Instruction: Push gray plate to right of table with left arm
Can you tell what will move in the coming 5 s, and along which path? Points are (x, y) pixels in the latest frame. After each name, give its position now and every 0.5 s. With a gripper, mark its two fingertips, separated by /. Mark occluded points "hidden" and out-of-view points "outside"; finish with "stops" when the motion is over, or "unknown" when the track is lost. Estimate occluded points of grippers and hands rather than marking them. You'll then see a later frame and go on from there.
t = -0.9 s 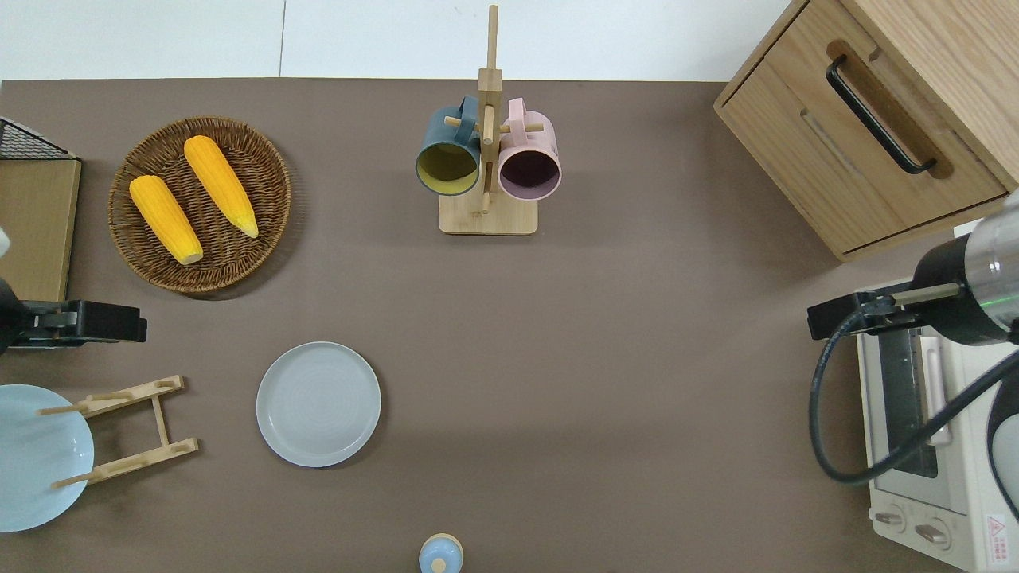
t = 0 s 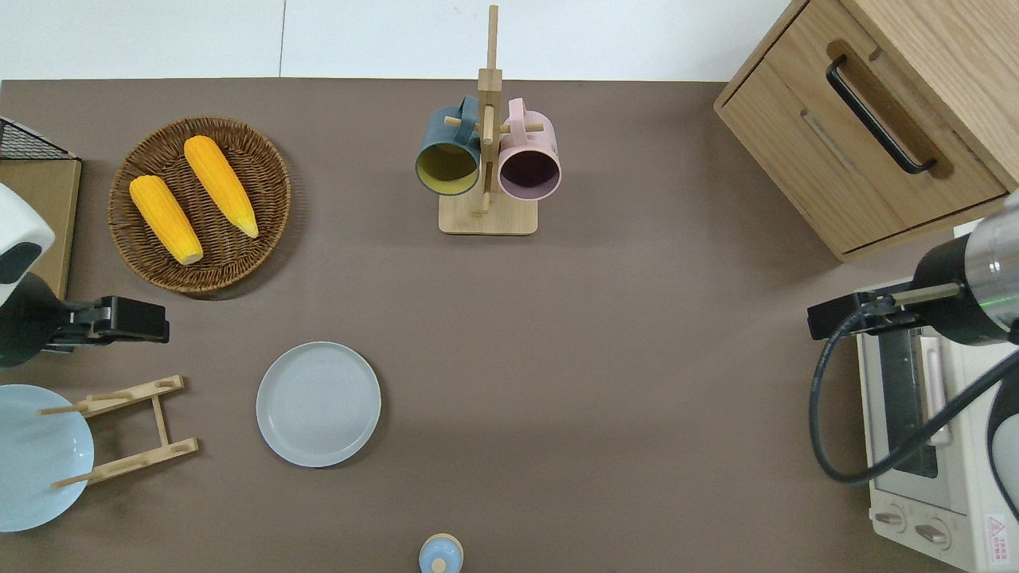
gray plate: (318, 404) (318, 404) (318, 404) (318, 404) (318, 404) (319, 404) (322, 403) (330, 400) (392, 394) (481, 385) (556, 383)
robot's left gripper: (163, 333)/(73, 342) (203, 345)/(124, 353) (248, 371)/(180, 378) (278, 392)/(218, 398) (288, 402)/(231, 408) (292, 403)/(236, 408) (275, 404)/(261, 405) (272, 402)/(269, 403) (324, 393)/(322, 393) (416, 387)/(414, 388) (514, 390)/(512, 391)

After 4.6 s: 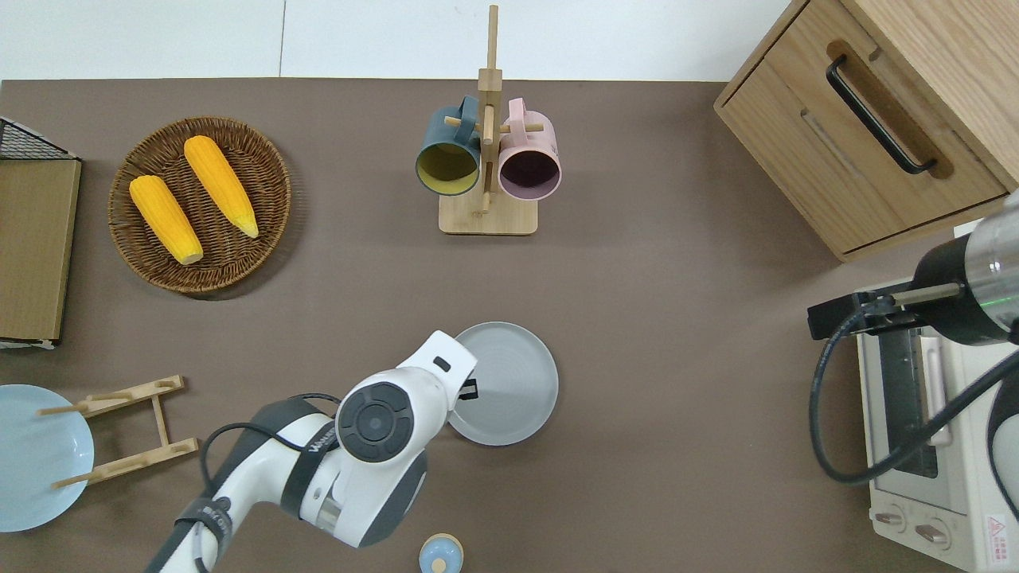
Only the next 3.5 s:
gray plate: (498, 384) (570, 383) (632, 382) stops
robot's left gripper: (438, 388)/(436, 388) (533, 392)/(531, 392) (576, 394)/(574, 394) (591, 386)/(557, 394) (576, 363)/(520, 376) (495, 339)/(431, 351) (361, 324)/(289, 334) (254, 315)/(176, 321)

